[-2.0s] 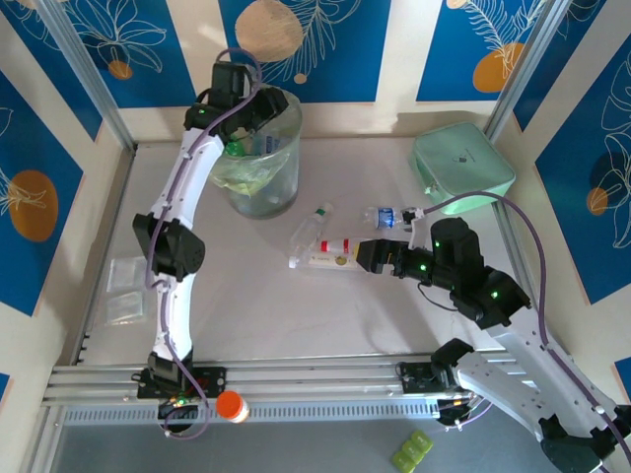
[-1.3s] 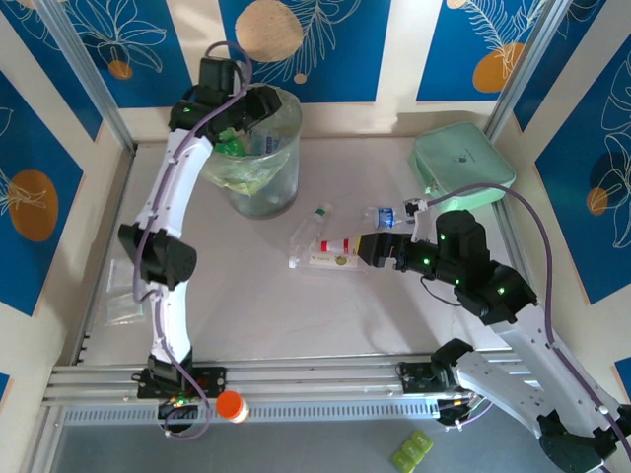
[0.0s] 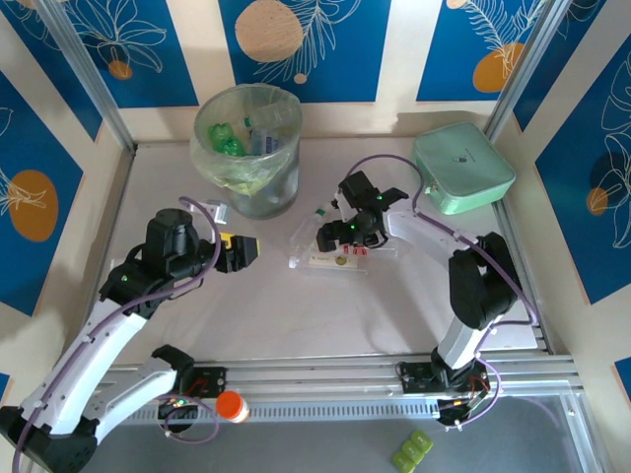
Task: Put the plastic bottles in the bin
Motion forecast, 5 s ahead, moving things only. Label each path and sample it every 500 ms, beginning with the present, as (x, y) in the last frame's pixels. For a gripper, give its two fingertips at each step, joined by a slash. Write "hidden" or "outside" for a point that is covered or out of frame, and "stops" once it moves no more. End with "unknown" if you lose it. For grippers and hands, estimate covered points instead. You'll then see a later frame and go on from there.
tall clear bottle with white cap: (329, 262) (328, 270) (326, 278) (323, 282) (318, 272) (314, 262) (311, 252) (309, 244) (310, 233) (292, 172) (259, 105)
robot's left gripper: (235, 237)/(257, 241) (236, 236)/(257, 241) (234, 235)/(256, 239) (232, 233)/(254, 237) (230, 232)/(252, 235) (237, 229)/(262, 230) (290, 234)/(296, 250) (305, 232)/(304, 243) (312, 236)/(311, 246) (287, 157)/(296, 159) (240, 104)/(249, 90)
robot's right gripper: (326, 247)/(354, 242) (314, 259)/(341, 253) (312, 282)/(339, 270) (318, 293)/(337, 276) (322, 296)/(335, 284) (315, 278)/(329, 267) (313, 262)/(321, 251) (310, 262)/(314, 252) (312, 263)/(318, 247) (348, 252)/(362, 235) (352, 254)/(369, 238)

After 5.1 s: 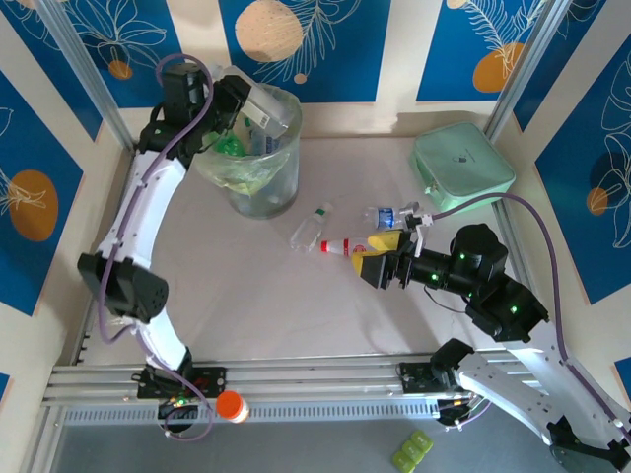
tall clear bottle with white cap: (253, 102) (252, 111) (249, 115) stops
robot's left gripper: (239, 103)/(247, 89) (248, 119)/(253, 104) (240, 125)/(247, 97) (232, 117)/(238, 97) (237, 106)/(244, 90) (249, 109)/(255, 95) (236, 109)/(243, 94) (237, 193)/(251, 183) (223, 224)/(241, 217) (227, 224)/(244, 218) (229, 225)/(246, 219)
robot's right gripper: (352, 254)/(369, 238) (351, 257)/(367, 242) (351, 258)/(368, 243) (352, 257)/(369, 241) (353, 254)/(372, 240) (352, 253)/(372, 240) (353, 244)/(377, 236) (354, 235)/(383, 239) (396, 200)/(415, 222) (389, 203)/(402, 228) (393, 208)/(402, 228)

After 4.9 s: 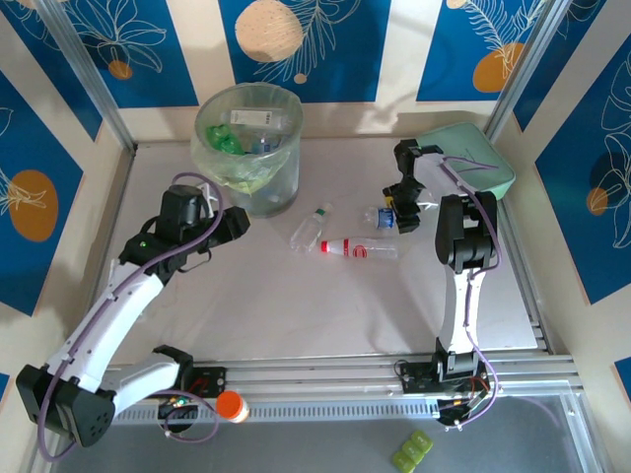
bottle with blue cap and label: (389, 218) (393, 216) (393, 196) (351, 218) (325, 232) (324, 234) (308, 210) (255, 133) (242, 128) (243, 131) (250, 134)
robot's left gripper: (228, 224)/(246, 218) (230, 223)/(248, 217) (250, 212)/(276, 215) (283, 222)/(307, 228) (311, 231)/(322, 237) (326, 238)/(330, 243) (320, 224)/(325, 229) (254, 131)/(265, 123) (235, 126)/(246, 112) (234, 132)/(242, 116) (244, 139)/(258, 113)
robot's right gripper: (392, 209)/(402, 230) (396, 211)/(403, 226) (397, 182)/(407, 199) (337, 205)/(352, 212) (315, 220)/(330, 222) (318, 217)/(332, 220) (324, 213)/(350, 216) (382, 197)/(411, 206) (382, 208)/(413, 218) (389, 210)/(420, 222) (390, 211)/(420, 224)

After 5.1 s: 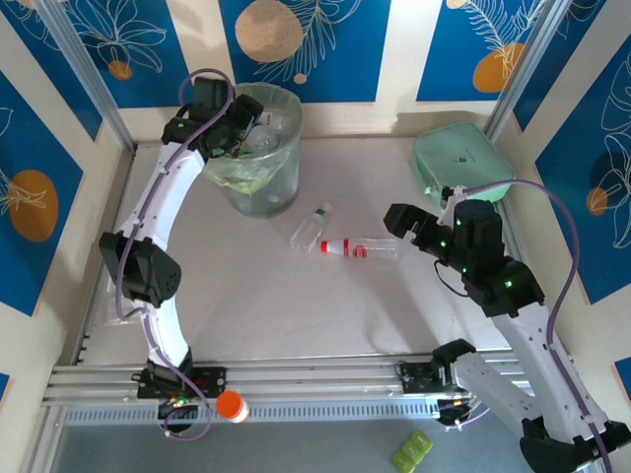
tall clear bottle with white cap: (253, 118) (255, 111) (256, 104) stops
bottle with red cap and label: (360, 248) (360, 248) (360, 248) (360, 248) (360, 248) (360, 248) (362, 251) (365, 255) (363, 247) (346, 255) (344, 254)
robot's left gripper: (243, 139)/(258, 113) (221, 114)/(236, 98) (255, 125)/(262, 119) (258, 132)/(267, 125) (231, 150)/(256, 136) (217, 214)/(246, 195) (215, 216)/(244, 197) (217, 217)/(246, 199) (261, 224)/(293, 225) (315, 245)/(340, 262) (340, 251)/(352, 260)
robot's right gripper: (391, 211)/(422, 224) (392, 211)/(422, 224) (389, 216)/(417, 229) (379, 221)/(407, 230) (371, 225)/(406, 233) (374, 230)/(397, 253) (374, 237)/(389, 265) (384, 245)/(391, 260) (391, 226)/(399, 241) (356, 227)/(365, 236) (345, 231)/(355, 237)

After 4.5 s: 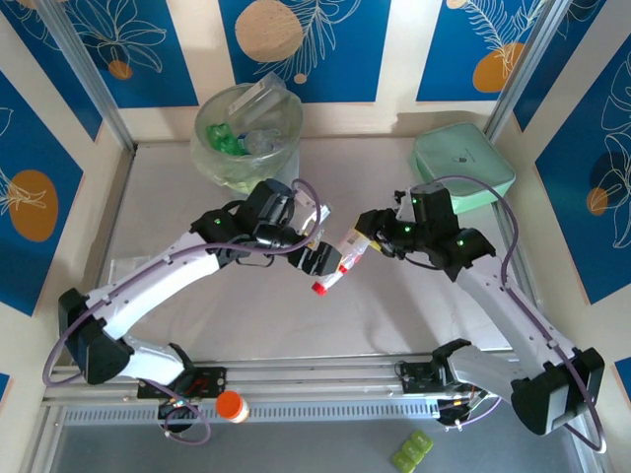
bottle with red cap and label: (346, 255) (344, 254) (341, 254) (312, 190) (270, 120) (253, 107) (253, 116) (254, 122) stops
robot's left gripper: (314, 244)/(339, 261) (340, 251)/(352, 260) (343, 253)/(353, 259) (308, 185)/(320, 184) (261, 120)/(270, 106) (244, 110)/(249, 93) (242, 122)/(245, 94) (233, 119)/(236, 86) (198, 138)/(211, 104) (210, 221)/(242, 204) (217, 228)/(248, 224)
robot's right gripper: (356, 227)/(366, 236) (345, 231)/(355, 237) (344, 223)/(367, 238) (386, 205)/(407, 221) (376, 230)/(397, 249) (366, 247)/(387, 265) (365, 247)/(387, 265) (366, 245)/(389, 263) (355, 233)/(382, 246) (329, 211)/(357, 225) (302, 215)/(329, 229)

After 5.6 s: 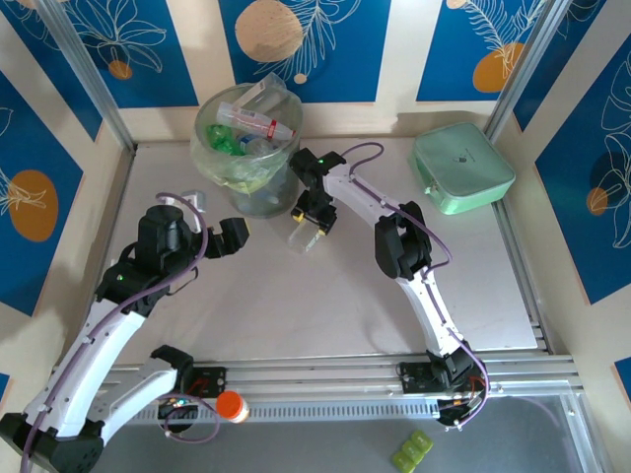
small clear bottle with green neck band: (310, 229) (320, 229) (326, 222) (326, 221) (326, 226) (301, 196) (260, 143) (237, 112) (241, 117) (245, 122) (246, 125)
robot's left gripper: (211, 228)/(244, 223) (209, 228)/(243, 222) (251, 238)/(278, 236) (295, 237)/(317, 242) (310, 240)/(326, 245) (311, 239)/(323, 243) (256, 145)/(276, 136) (234, 118)/(248, 99) (240, 142)/(247, 122) (242, 145)/(251, 112) (224, 125)/(236, 101)
robot's right gripper: (304, 222)/(322, 231) (313, 230)/(327, 237) (323, 210)/(338, 218) (322, 222)/(338, 228) (319, 225)/(335, 231) (316, 220)/(347, 233) (381, 195)/(404, 211) (380, 202)/(403, 223) (378, 206)/(401, 227) stops

